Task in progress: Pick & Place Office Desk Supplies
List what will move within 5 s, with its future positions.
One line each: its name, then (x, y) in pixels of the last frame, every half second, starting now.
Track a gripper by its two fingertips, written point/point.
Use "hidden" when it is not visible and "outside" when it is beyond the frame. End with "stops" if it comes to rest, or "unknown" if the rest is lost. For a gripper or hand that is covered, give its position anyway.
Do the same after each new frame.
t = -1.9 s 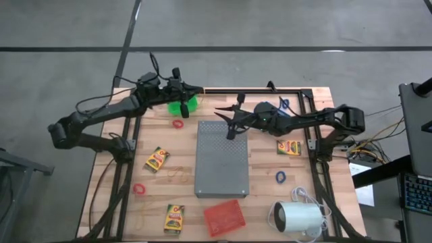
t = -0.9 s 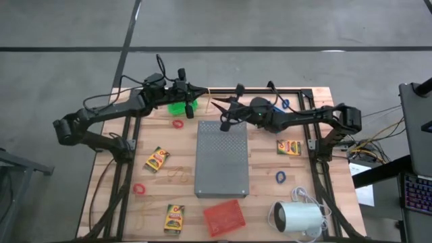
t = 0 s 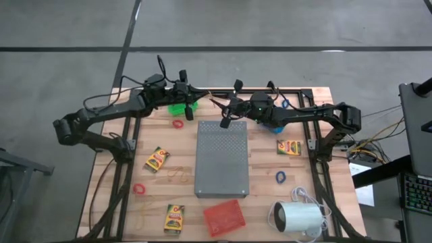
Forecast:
yellow rubber band: (214, 102) (212, 102) (210, 103) (210, 103) (210, 104) (210, 105) (219, 100) (246, 103) hidden hidden hidden
robot's left gripper: (209, 93)/(209, 93) (209, 93)/(209, 93) (209, 93)/(209, 93) (209, 92)/(209, 93) (208, 89)/(209, 96) (208, 86)/(210, 99) (207, 85)/(210, 98) (205, 88)/(208, 100) stops
robot's right gripper: (210, 99)/(211, 96) (209, 100)/(210, 97) (210, 99)/(210, 99) (210, 99)/(210, 99) (210, 99)/(210, 99) (210, 99)/(210, 99) (217, 93)/(218, 93) (242, 92)/(242, 92) (263, 96)/(263, 96) (274, 103)/(274, 103) (279, 108)/(279, 108)

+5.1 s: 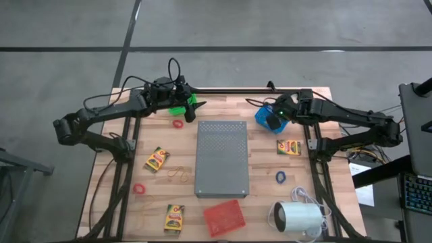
robot's left gripper: (203, 92)/(206, 102) (203, 92)/(206, 102) (203, 92)/(206, 102) (203, 92)/(206, 102) (203, 92)/(206, 102) (203, 92)/(206, 102) (203, 92)/(206, 103) (202, 93)/(205, 103) (186, 110)/(189, 119) (173, 132)/(176, 140) (179, 156)/(178, 165)
robot's right gripper: (280, 109)/(280, 109) (275, 113)/(275, 113) (276, 118)/(276, 117) (274, 118)/(274, 118) (274, 117)/(274, 117) (274, 118)/(275, 118) (275, 120)/(279, 118) (270, 118)/(275, 117) (263, 118)/(265, 117) (258, 105)/(260, 103) (265, 95)/(267, 93)

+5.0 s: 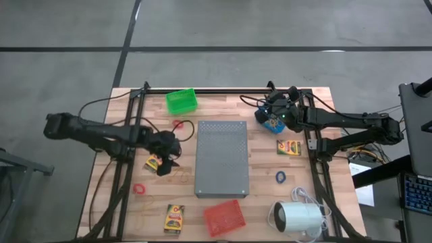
robot's left gripper: (180, 156)/(179, 166) (182, 157)/(180, 167) (181, 159)/(180, 168) (181, 162)/(180, 171) (182, 165)/(180, 173) (181, 165)/(179, 172) (182, 165)/(180, 173) (184, 166)/(182, 172) stops

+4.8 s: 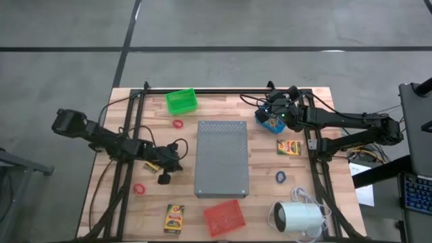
yellow rubber band: (179, 173) (179, 167) (179, 161) (178, 149) (179, 136) (196, 128) (210, 121) (219, 119) (228, 117) stops
robot's left gripper: (182, 170)/(182, 170) (182, 168)/(182, 168) (181, 156)/(181, 156) (179, 143)/(179, 143) (177, 127)/(177, 127) (191, 115)/(191, 115) (216, 115)/(216, 115) (229, 108)/(229, 108) stops
robot's right gripper: (265, 94)/(268, 92) (265, 94)/(268, 92) (266, 94)/(268, 93) (266, 94)/(268, 93) (265, 94)/(267, 93) (264, 93)/(267, 92) (252, 110)/(252, 108) (244, 120)/(244, 118) (242, 124)/(242, 122) (242, 121)/(242, 118) (241, 123)/(242, 116)

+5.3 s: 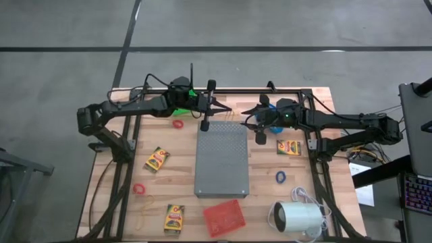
yellow rubber band: (229, 116) (230, 116) (231, 117) (232, 117) (232, 117) (232, 117) (232, 116) (232, 116) (233, 116) (233, 117) (242, 112)
robot's left gripper: (231, 110)/(231, 110) (231, 110)/(231, 110) (232, 111)/(232, 111) (231, 112)/(231, 112) (231, 112)/(231, 112) (231, 111)/(231, 112) (231, 111)/(231, 112) (232, 110)/(232, 111) (232, 105)/(231, 113) (233, 102)/(231, 116) (233, 101)/(231, 117)
robot's right gripper: (240, 123)/(241, 114) (238, 119)/(240, 110) (228, 118)/(229, 109) (226, 116)/(228, 107) (226, 114)/(227, 106) (226, 111)/(227, 109) (226, 110)/(226, 110) (227, 110)/(227, 110) (227, 110)/(227, 110) (227, 110)/(227, 110) (232, 100)/(232, 100)

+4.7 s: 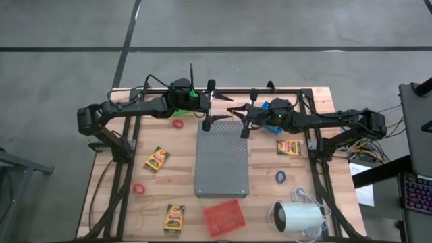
yellow rubber band: (233, 117) (249, 109) (266, 110) (272, 112) (274, 115) (275, 119) (275, 122) stops
robot's right gripper: (227, 108)/(227, 108) (239, 94)/(240, 94) (262, 90)/(262, 90) (275, 99)/(275, 99) (280, 107)/(280, 107) (276, 116)/(276, 116) (270, 120)/(270, 120) (271, 118)/(271, 118) (270, 118)/(270, 118) (269, 119)/(272, 116) (268, 120)/(272, 115)

